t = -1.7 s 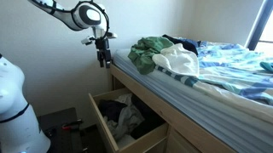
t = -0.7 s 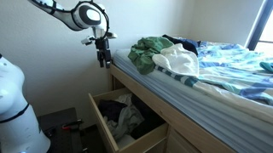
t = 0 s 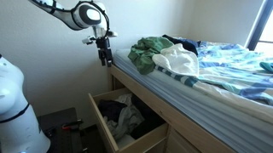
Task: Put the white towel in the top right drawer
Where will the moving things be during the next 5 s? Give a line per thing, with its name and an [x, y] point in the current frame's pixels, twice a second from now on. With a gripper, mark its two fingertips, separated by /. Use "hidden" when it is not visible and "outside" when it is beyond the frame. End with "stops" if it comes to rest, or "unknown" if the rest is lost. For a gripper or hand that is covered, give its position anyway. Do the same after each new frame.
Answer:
gripper: [110, 67]/[104, 66] [111, 64]/[106, 62] [111, 60]/[108, 57] [113, 56]/[112, 51] [114, 56]/[114, 50] [121, 56]/[123, 48] [132, 60]/[137, 50] [145, 62]/[153, 49] [149, 62]/[158, 49] [152, 60]/[162, 46] [154, 62]/[164, 50]

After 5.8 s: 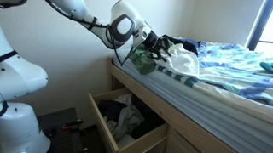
white towel: [178, 60] [178, 60] [177, 55] [172, 56] [167, 58] [164, 58] [163, 58] [157, 58] [146, 62] [139, 65] [132, 63]
gripper: [166, 61]/[170, 56] [167, 59]/[167, 58] [163, 44]/[164, 44] [152, 40]/[152, 39] [144, 42]/[144, 41] [141, 41]/[141, 40] [140, 40]/[141, 39] [137, 40]/[137, 39] [127, 39]/[128, 38] [120, 39]/[120, 39] [115, 32]/[115, 31]

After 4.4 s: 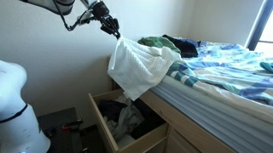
white towel: [140, 65] [134, 63] [127, 58] [128, 57] [125, 57] [116, 54] [108, 54] [106, 56] [113, 71] [113, 87] [111, 99]
gripper: [121, 39]/[121, 38] [116, 34]/[116, 34] [110, 21]/[110, 21] [108, 17]/[108, 16] [104, 19]/[104, 19] [92, 11]/[92, 11] [88, 7]/[88, 7] [87, 7]/[87, 7] [99, 31]/[100, 31] [106, 51]/[107, 51] [107, 64]/[108, 64]

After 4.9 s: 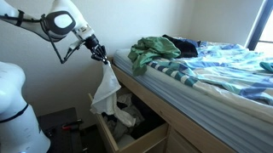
white towel: [111, 99] [110, 104] [109, 108] [109, 108] [110, 107] [112, 106] [115, 106] [118, 107] [119, 108] stops
gripper: [107, 63]/[107, 63] [107, 70]/[107, 70] [103, 79]/[103, 78] [103, 79]/[103, 79] [108, 78]/[109, 78] [116, 74]/[116, 73] [122, 63]/[122, 63] [119, 73]/[119, 73] [112, 87]/[113, 87] [106, 92]/[107, 92] [106, 92]/[106, 91]

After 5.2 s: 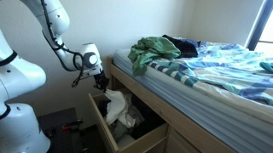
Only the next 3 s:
gripper: [105, 92]/[106, 92] [101, 98]/[101, 98] [98, 102]/[98, 102] [101, 101]/[103, 100] [101, 100]/[110, 96] [98, 99]/[108, 94] [97, 95]/[107, 90]

